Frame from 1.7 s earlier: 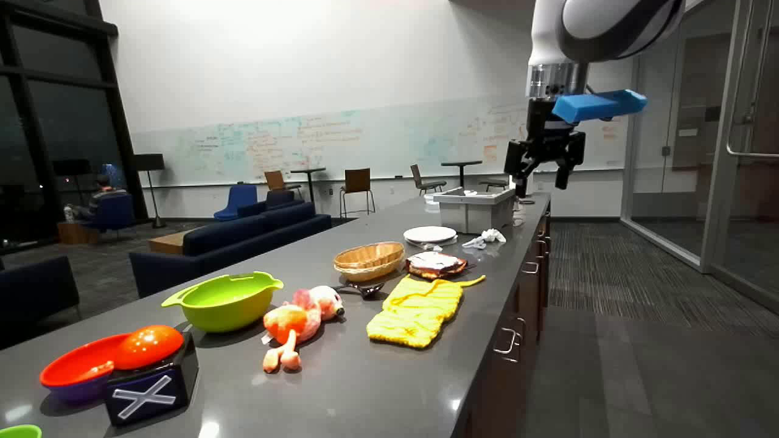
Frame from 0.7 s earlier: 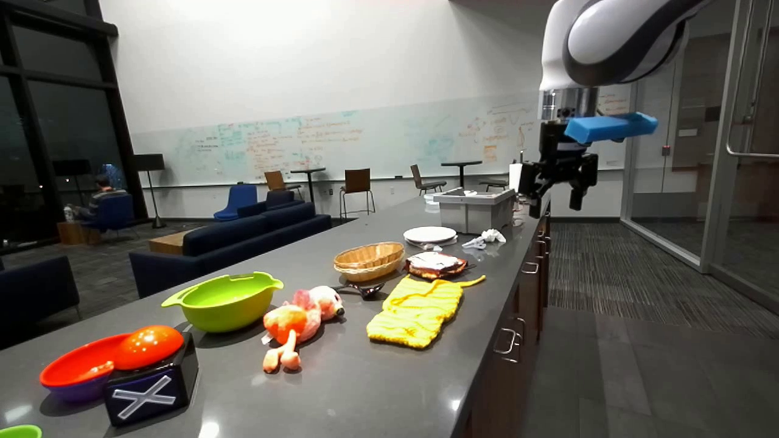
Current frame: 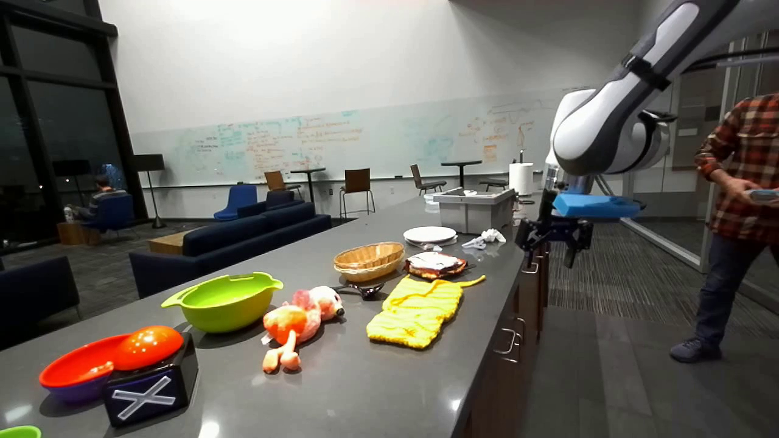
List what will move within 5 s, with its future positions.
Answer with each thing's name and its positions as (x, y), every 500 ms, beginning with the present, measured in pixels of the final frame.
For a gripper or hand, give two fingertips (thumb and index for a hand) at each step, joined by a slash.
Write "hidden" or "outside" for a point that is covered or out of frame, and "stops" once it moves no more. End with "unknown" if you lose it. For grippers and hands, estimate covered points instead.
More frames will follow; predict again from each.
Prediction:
human hand on the left: (758, 187)/(762, 202) (710, 198)/(710, 211) (662, 209)/(658, 219) outside outside (628, 185)/(632, 193) outside (646, 178)/(654, 189) (694, 178)/(700, 190) (737, 182)/(742, 195) (775, 189)/(778, 201)
gripper: (565, 267)/(528, 267) (567, 276)/(530, 276) (572, 292)/(533, 289) (571, 319)/(533, 307) (551, 327)/(520, 303) (557, 335)/(529, 304) (556, 336)/(529, 306) (555, 337)/(529, 307) (553, 358)/(532, 327) (545, 367)/(530, 337) (535, 365)/(525, 335)

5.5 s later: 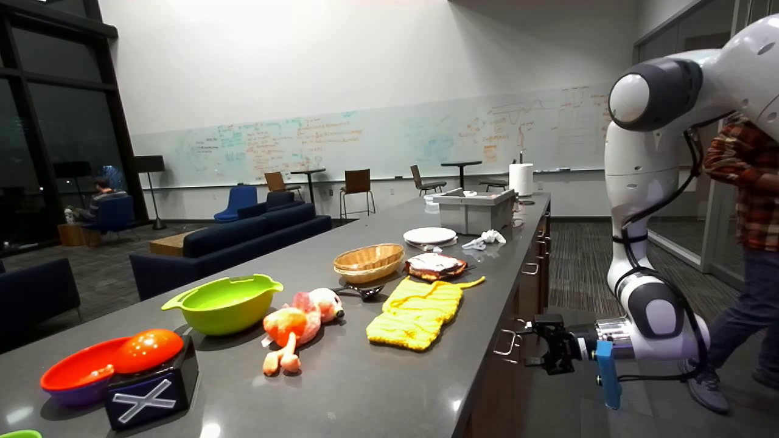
wooden drawer with metal handle: (486, 347) (486, 347) (486, 347) (486, 347) (486, 347) (486, 347) (490, 348) (499, 351) (510, 354) (520, 358) (527, 360)
gripper: (524, 362)/(516, 333) (517, 360)/(510, 332) (510, 358)/(504, 334) (505, 353)/(503, 344) (505, 352)/(504, 347) (506, 352)/(504, 348) (514, 354)/(513, 349) (532, 358)/(531, 353) (556, 358)/(555, 353) (571, 361)/(570, 355) (585, 361)/(584, 355)

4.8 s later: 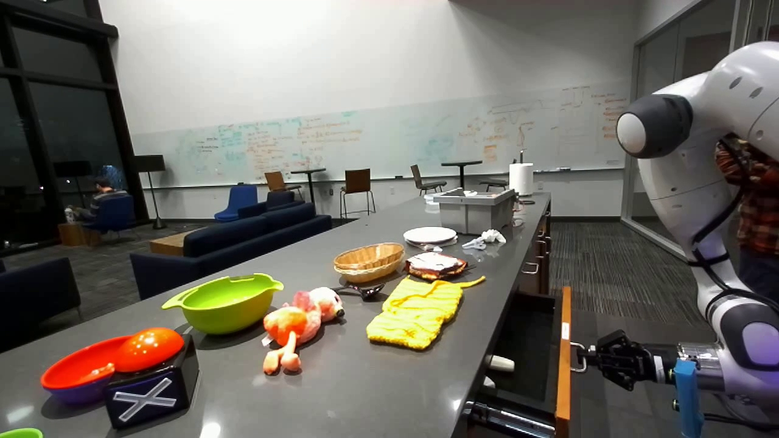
gripper: (579, 361)/(578, 355) (593, 361)/(591, 356) (595, 365)/(593, 356) (608, 385)/(599, 357) (611, 384)/(599, 352) (611, 363)/(597, 335) (632, 351)/(609, 330) (624, 318)/(595, 311) (593, 266)/(568, 267) (583, 250)/(560, 252) (588, 262)/(566, 267)

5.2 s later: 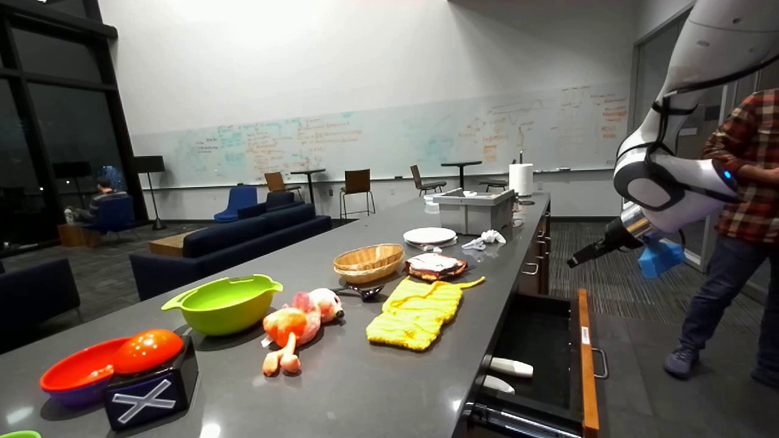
human hand on the left: outside (717, 170)/(724, 182) (699, 173)/(706, 185) (730, 174)/(738, 186) outside outside outside outside outside outside outside
human hand on the right: outside outside (744, 197)/(733, 204) (772, 200)/(763, 206) outside outside outside outside outside outside outside
gripper: (589, 257)/(569, 266) (563, 237)/(551, 250) (530, 234)/(525, 250) (507, 232)/(503, 249) (508, 234)/(504, 250) (502, 250)/(496, 260) (489, 242)/(479, 244) (475, 234)/(461, 233) (467, 238)/(452, 237) (468, 245)/(452, 245) (466, 246)/(450, 246)

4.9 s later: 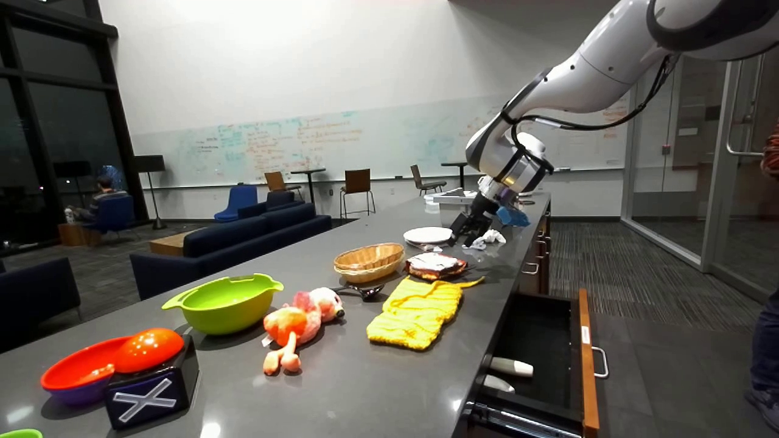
gripper: (466, 247)/(450, 246) (465, 248)/(449, 248) (466, 253)/(451, 253) (467, 254)/(451, 255) (467, 258)/(452, 258) (463, 256)/(447, 255) (466, 257)/(448, 255) (467, 264)/(449, 260) stops

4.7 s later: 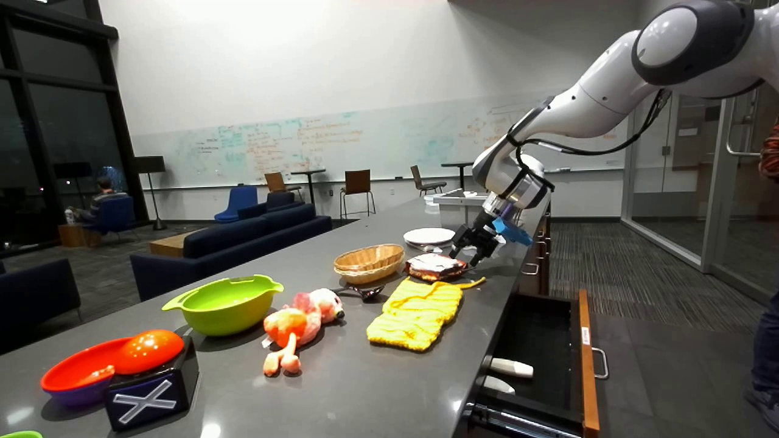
red-brown snack bag: (436, 265) (436, 265) (434, 265) (431, 264) (431, 262) (440, 259) (445, 255) (443, 251) (446, 243) (455, 236) (466, 233)
gripper: (471, 265)/(452, 258) (469, 269)/(451, 261) (462, 270)/(453, 267) (456, 267)/(456, 266) (456, 263)/(456, 263) (468, 257)/(468, 256) (475, 246)/(475, 246) (463, 234)/(463, 234) (454, 220)/(454, 220) (462, 209)/(462, 209) (474, 210)/(473, 210)

